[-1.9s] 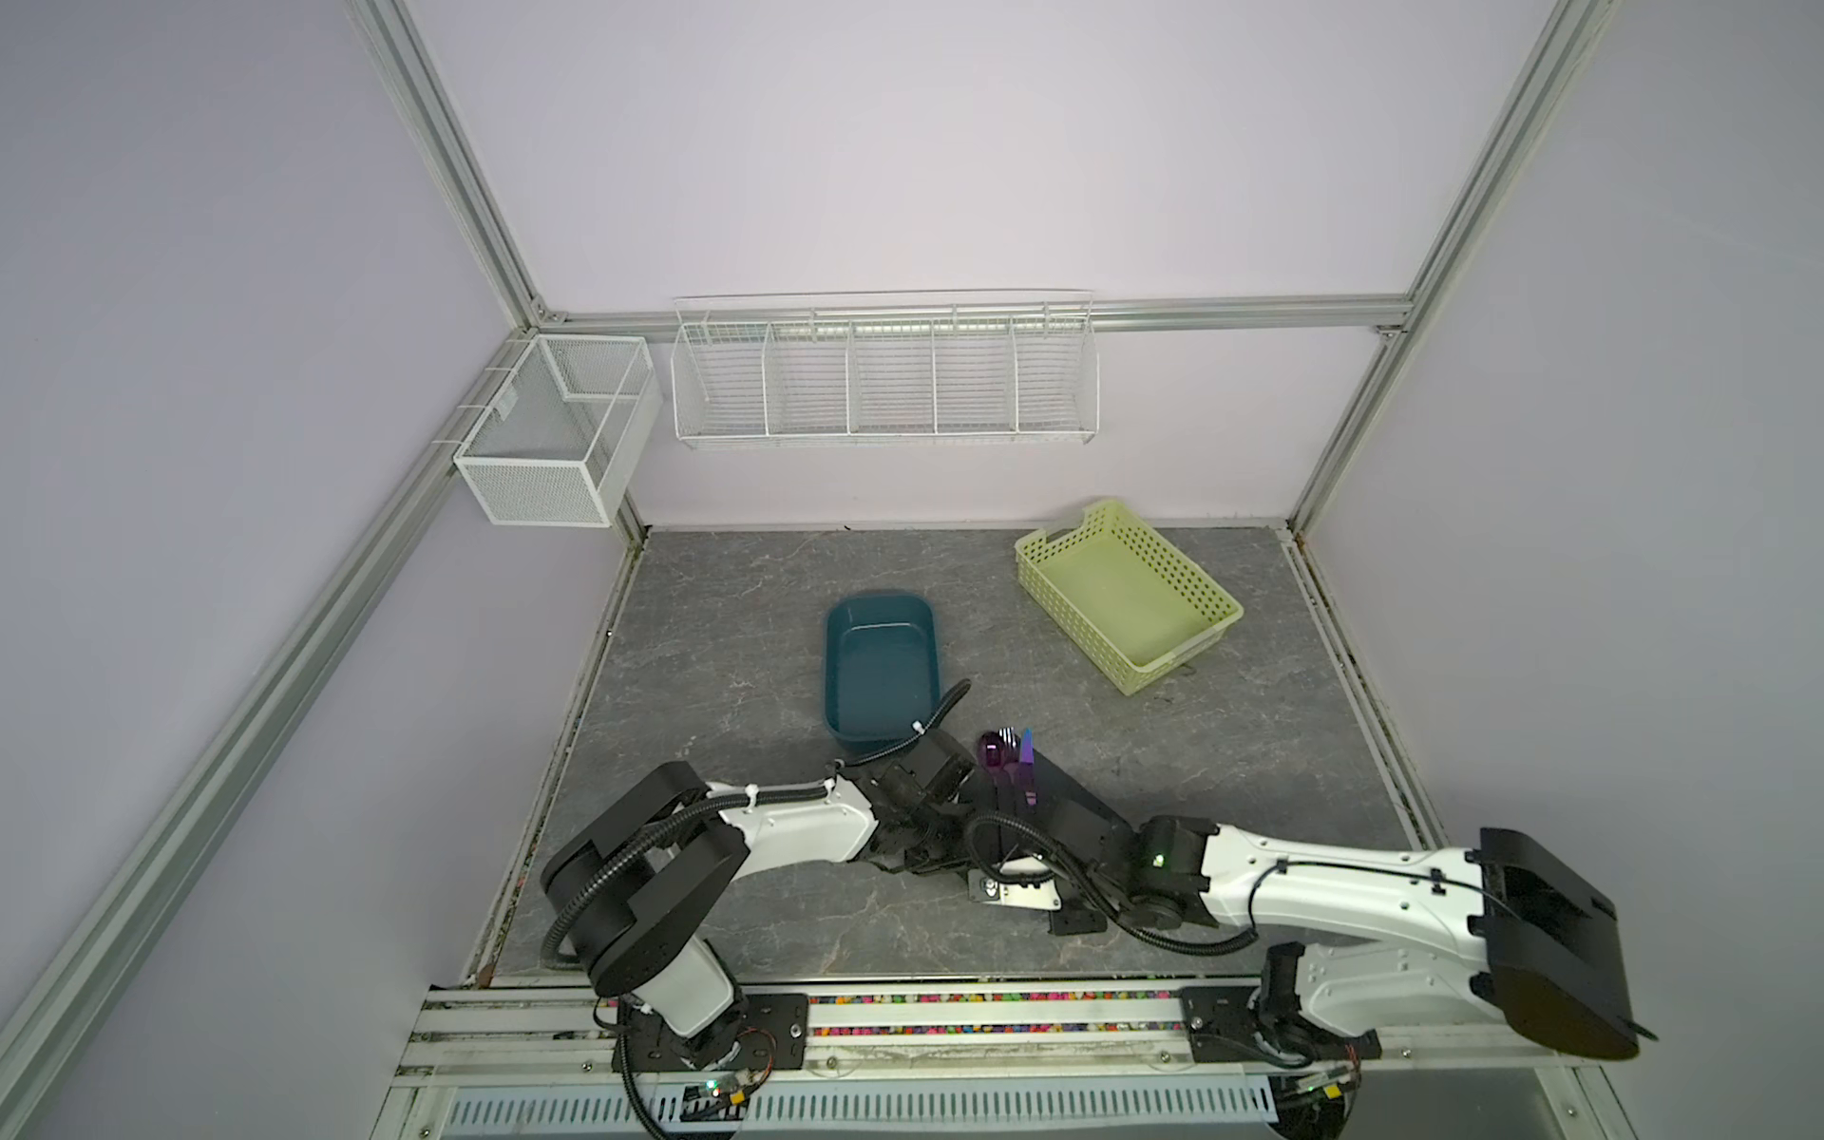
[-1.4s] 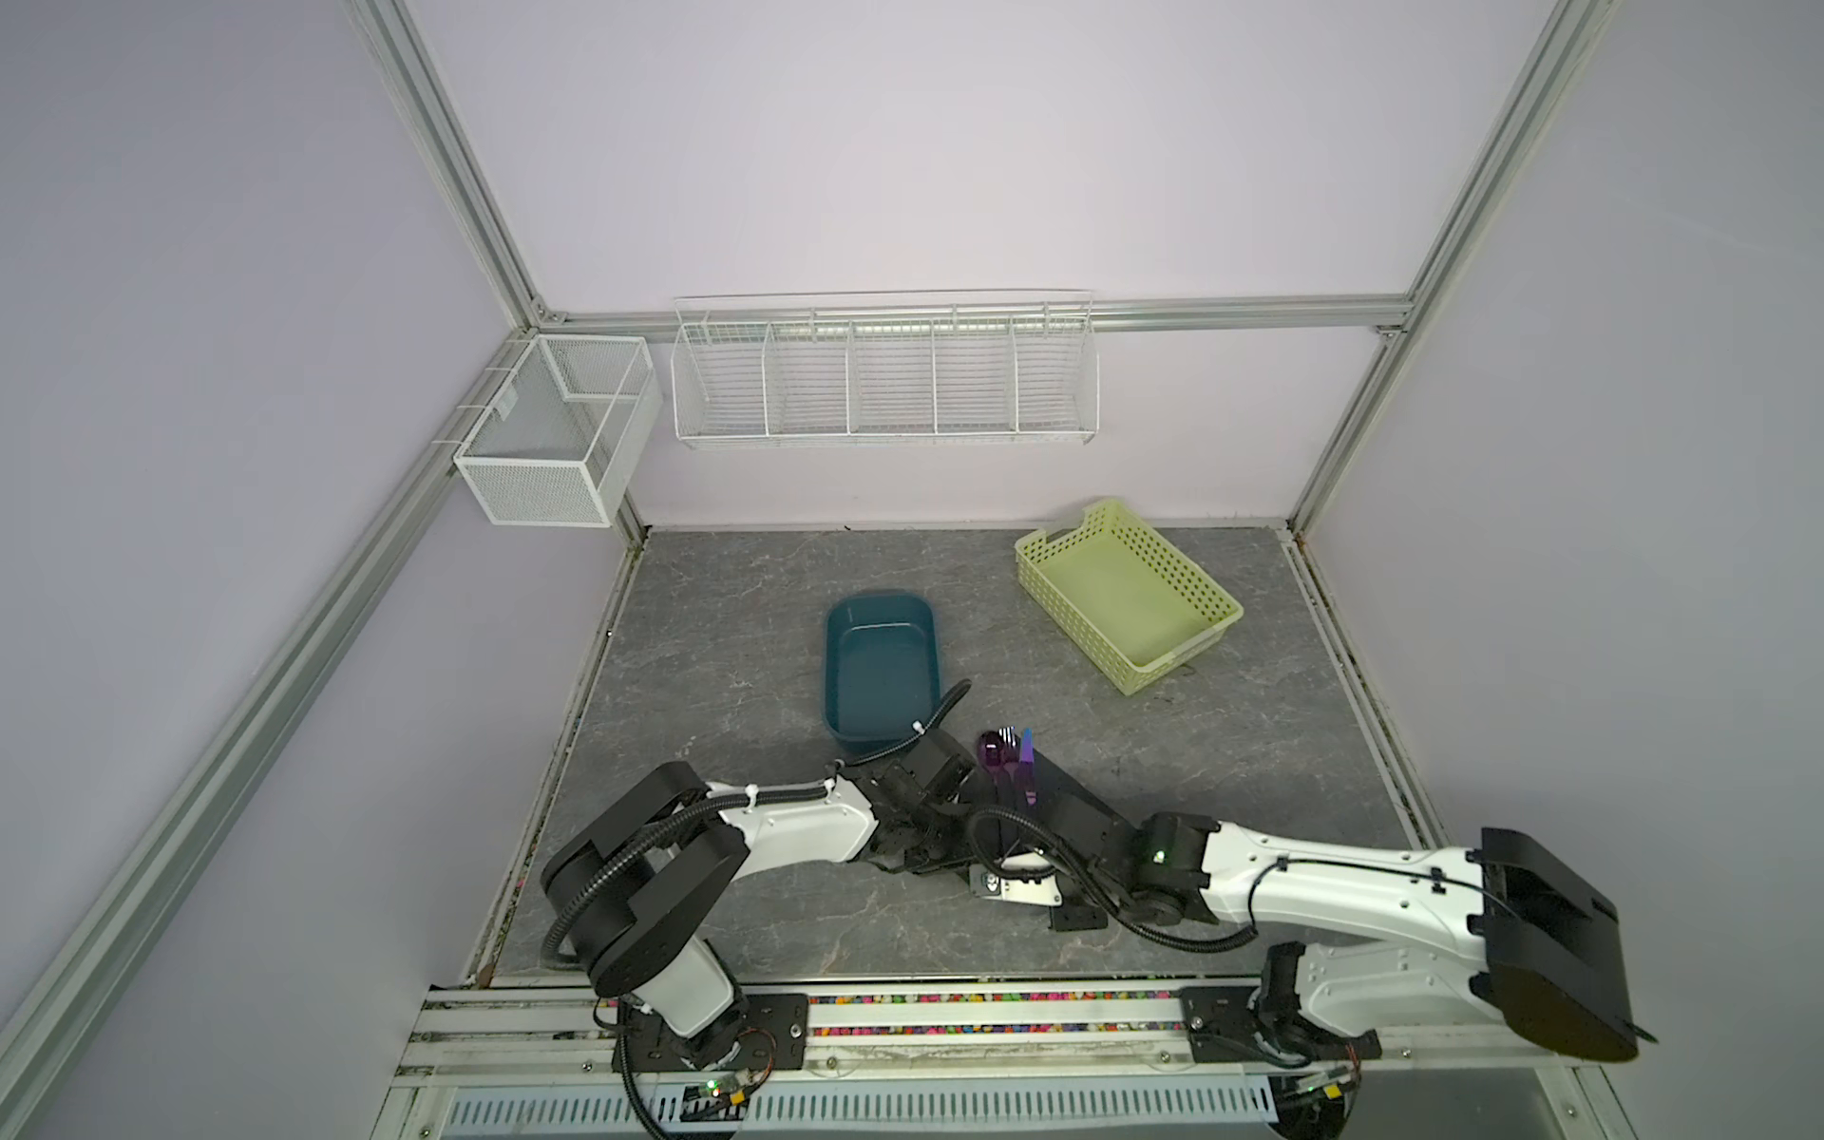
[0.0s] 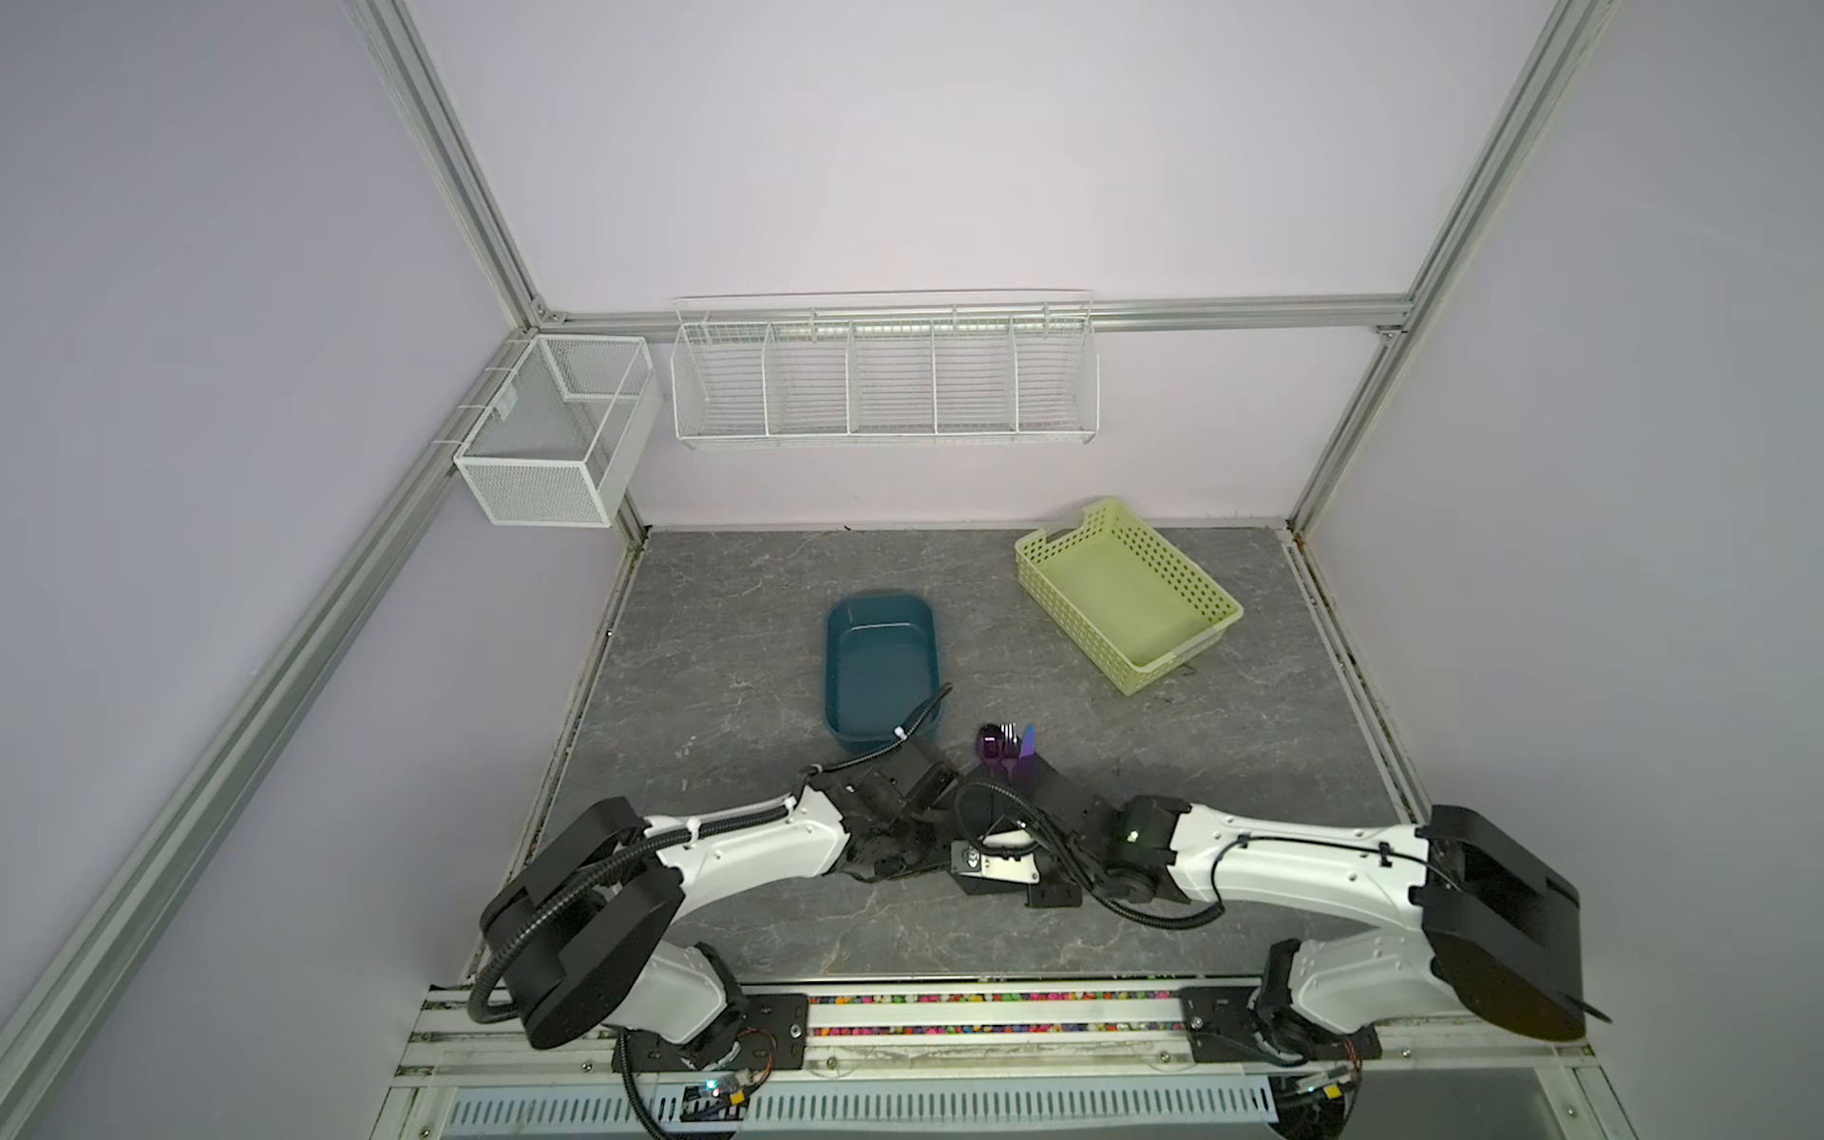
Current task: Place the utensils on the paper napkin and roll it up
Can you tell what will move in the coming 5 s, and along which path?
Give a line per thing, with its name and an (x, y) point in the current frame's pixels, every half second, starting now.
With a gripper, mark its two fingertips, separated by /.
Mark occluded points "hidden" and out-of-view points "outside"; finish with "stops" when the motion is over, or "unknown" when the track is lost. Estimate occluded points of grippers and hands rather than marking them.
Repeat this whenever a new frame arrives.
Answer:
right gripper: (966, 875)/(966, 858) (961, 868)/(963, 851) (957, 861)/(959, 844) (952, 855)/(955, 838) (949, 852)/(952, 835) (949, 852)/(952, 835) (949, 852)/(952, 835) (951, 845)/(956, 828) (954, 838)/(959, 821) (976, 852)/(980, 835) (1013, 881)/(1012, 864)

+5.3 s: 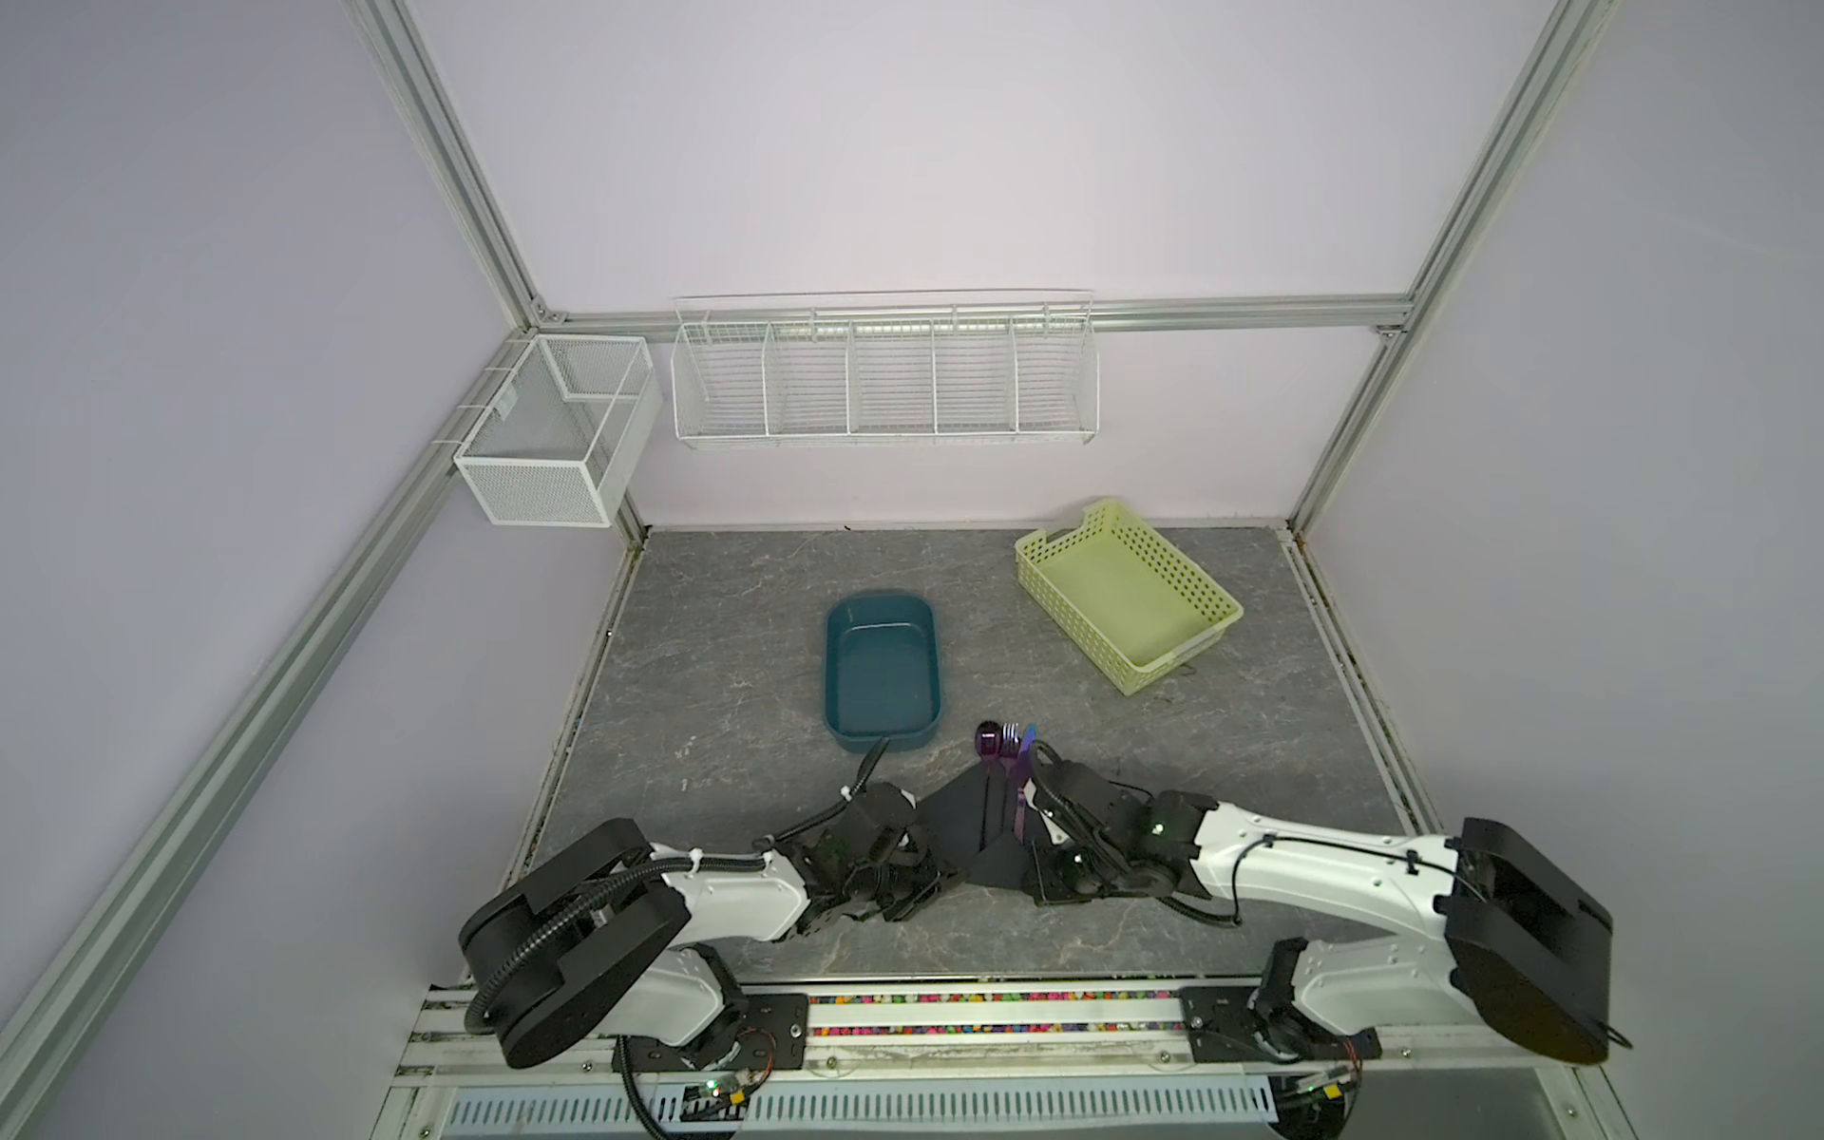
right gripper: (1035, 898)/(1032, 881) (1040, 901)/(1035, 883) (1048, 899)/(1042, 882) (1057, 894)/(1051, 877) (1059, 888)/(1053, 871) (1056, 884)/(1051, 867) (1052, 886)/(1048, 869) (1048, 888)/(1044, 871) (1048, 889)/(1045, 872) (1076, 896)/(1072, 881) (1074, 894)/(1069, 879)

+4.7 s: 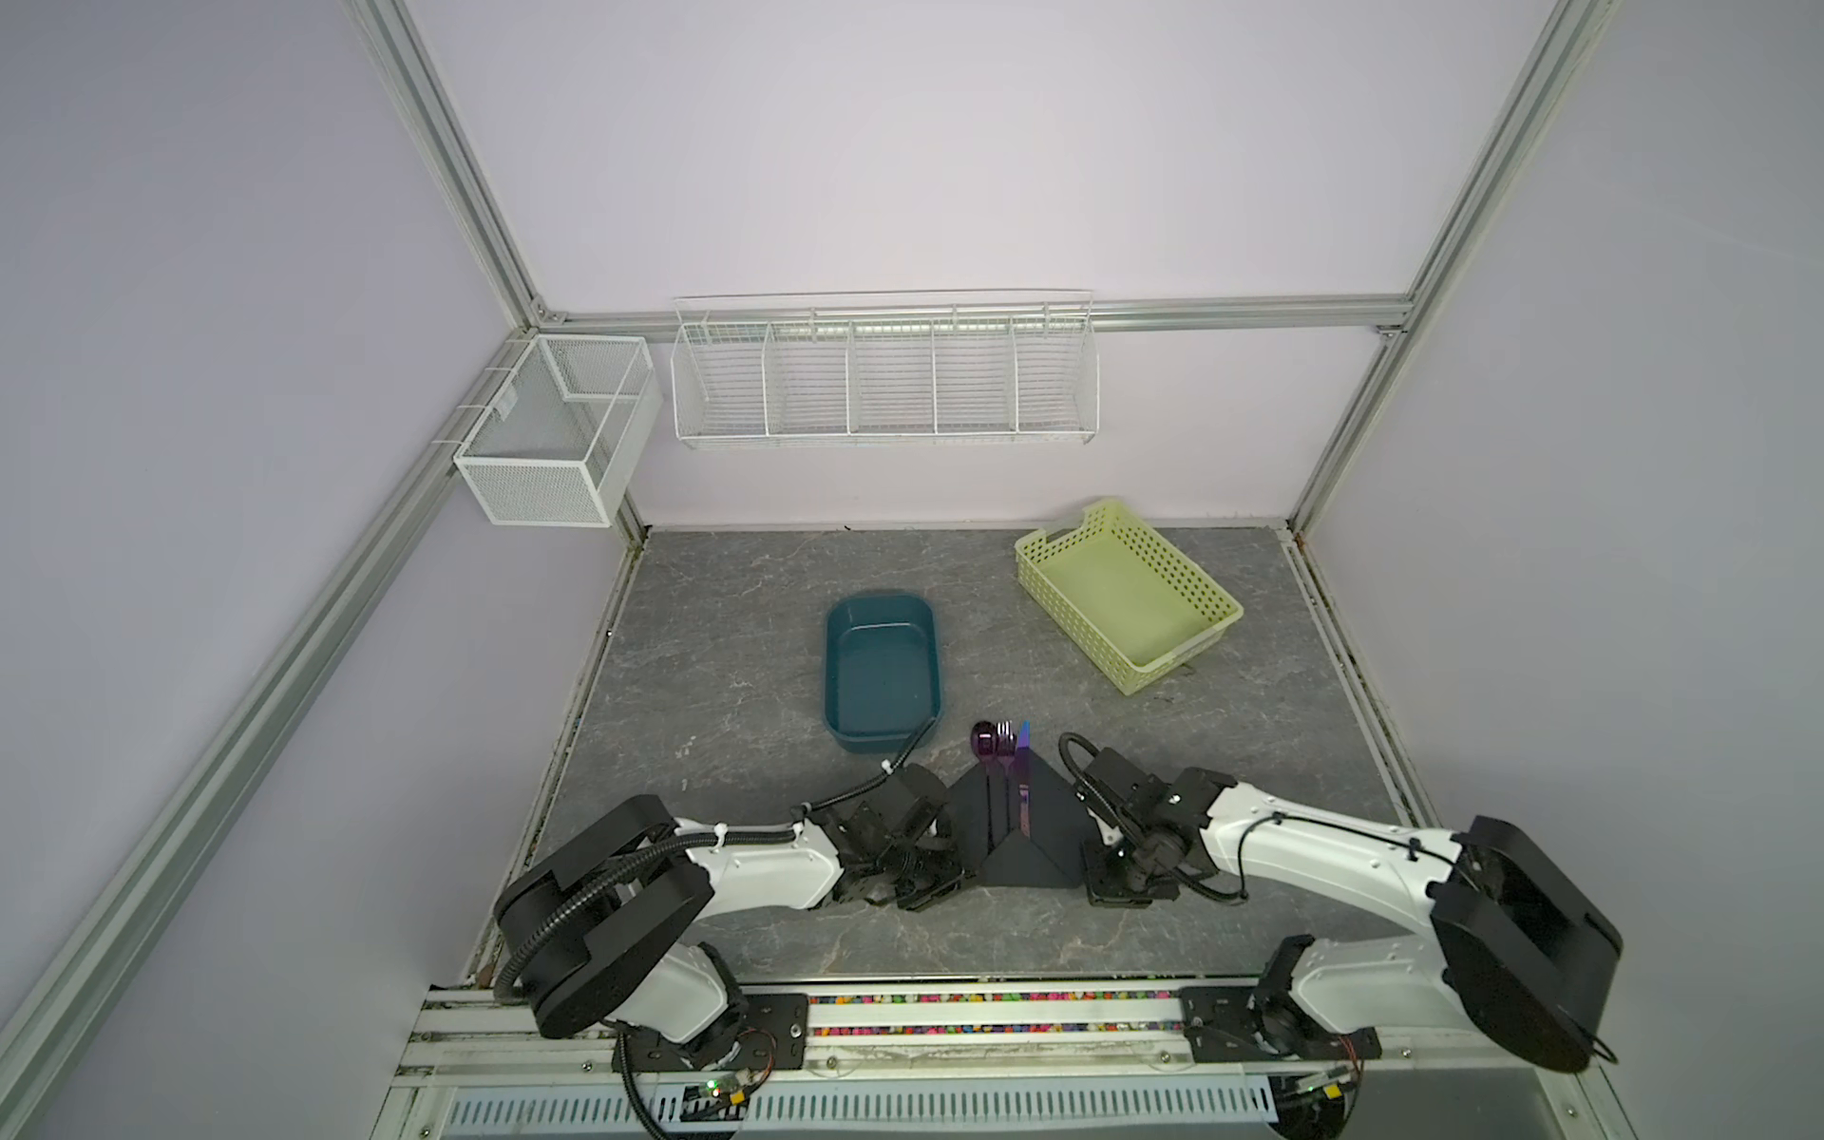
left gripper: (961, 889)/(969, 869) (958, 889)/(967, 869) (960, 887)/(968, 868) (969, 881)/(978, 862) (969, 884)/(978, 868) (950, 886)/(960, 873) (940, 881)/(951, 872) (966, 874)/(976, 865) (993, 866)/(1002, 858) stops
right gripper: (1094, 901)/(1089, 886) (1060, 890)/(1056, 874) (1043, 886)/(1040, 869) (1043, 886)/(1040, 869) (1044, 886)/(1041, 869) (1047, 886)/(1045, 869) (1060, 879)/(1056, 862) (1080, 861)/(1074, 845) (1100, 842)/(1093, 828) stops

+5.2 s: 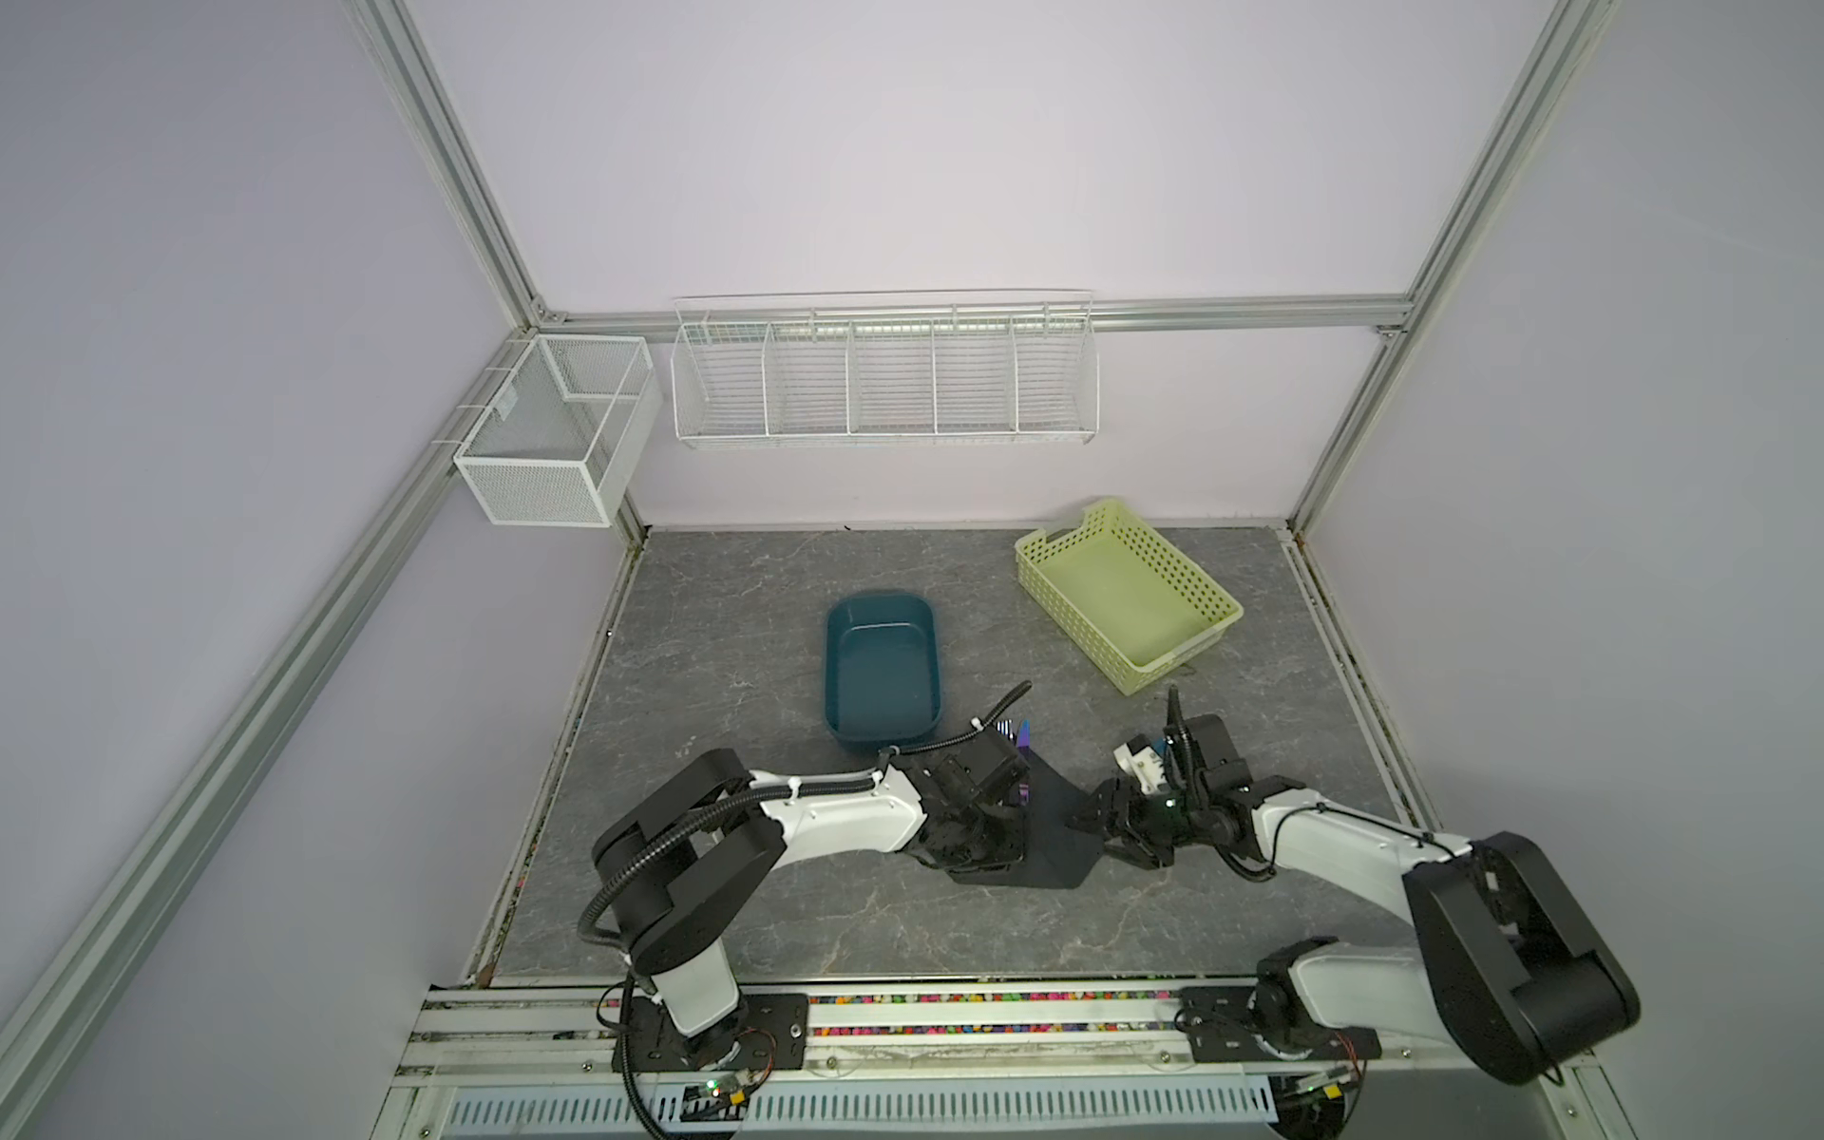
left gripper: (1003, 864)/(1012, 855) (1003, 864)/(1012, 855) (1003, 864)/(1012, 855) (1003, 864)/(1012, 855) (1003, 864)/(1012, 855) (1003, 864)/(1012, 855) (1003, 864)/(1012, 855) (1003, 864)/(1012, 855) (991, 858)/(1000, 850) (973, 864)/(982, 855) (962, 872)/(971, 864)
right gripper: (1097, 838)/(1080, 818) (1098, 828)/(1088, 804) (1099, 826)/(1089, 800) (1097, 827)/(1087, 801) (1097, 828)/(1089, 808) (1097, 829)/(1091, 815) (1077, 825)/(1071, 811) (1054, 824)/(1049, 811) (1042, 824)/(1037, 812) (1032, 824)/(1026, 812) (1016, 824)/(1011, 812)

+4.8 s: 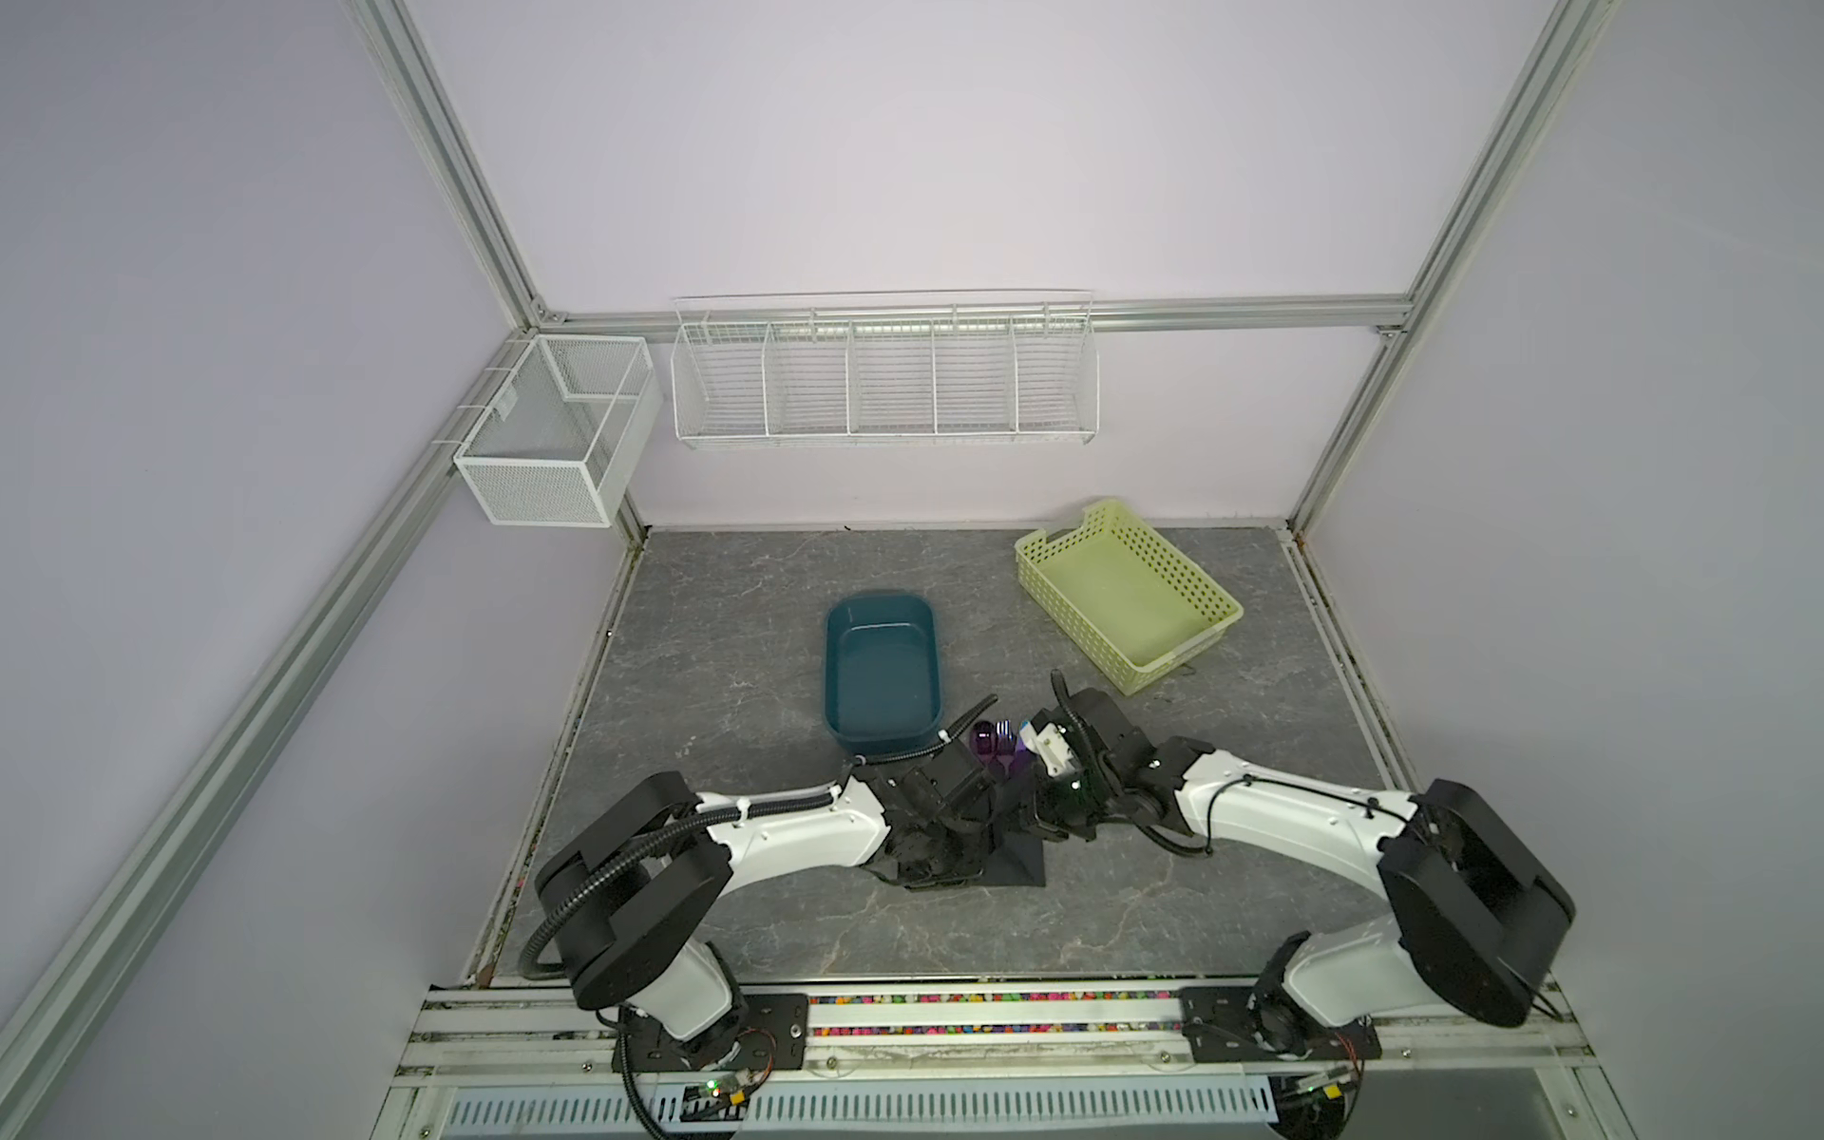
left gripper: (963, 872)/(972, 864) (961, 872)/(969, 864) (961, 872)/(969, 864) (961, 872)/(969, 864) (958, 872)/(966, 864) (912, 838)/(921, 826) (915, 839)/(923, 825) (938, 835)/(946, 821) stops
right gripper: (1023, 824)/(1017, 812) (1006, 824)/(1000, 812) (1000, 824)/(995, 812) (995, 826)/(989, 815) (989, 826)/(983, 815) (986, 826)/(980, 815) (987, 827)/(981, 815) (993, 828)/(987, 814) (1009, 831)/(1004, 816) (1036, 844)/(1030, 828) (1057, 855)/(1052, 838)

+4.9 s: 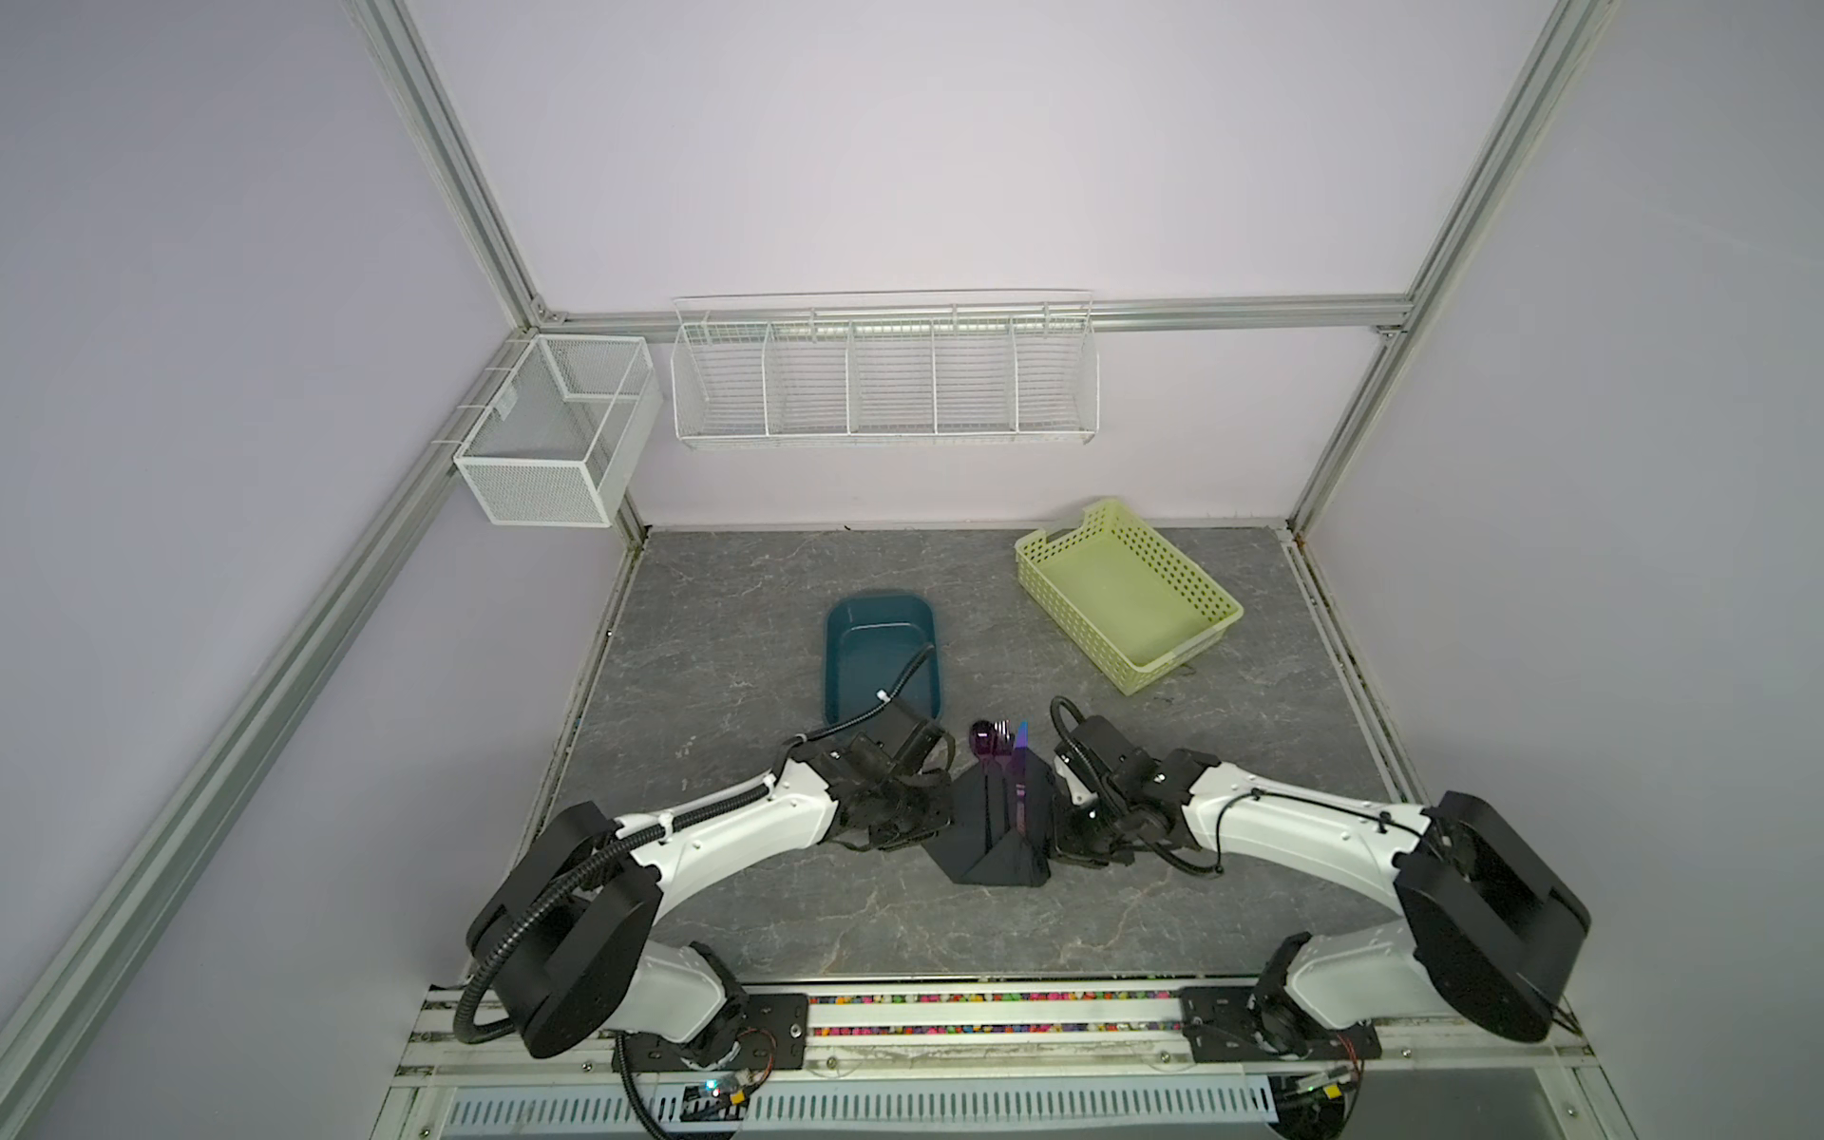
left gripper: (940, 835)/(949, 821) (988, 859)/(997, 847) (1009, 859)/(1018, 848) (1012, 858)/(1020, 846) (1005, 856)/(1013, 845) (995, 854)/(1003, 842) (980, 849)/(989, 836) (966, 845)/(975, 831) (979, 828)/(988, 811) (992, 830)/(1001, 811) (1009, 832)/(1017, 812)

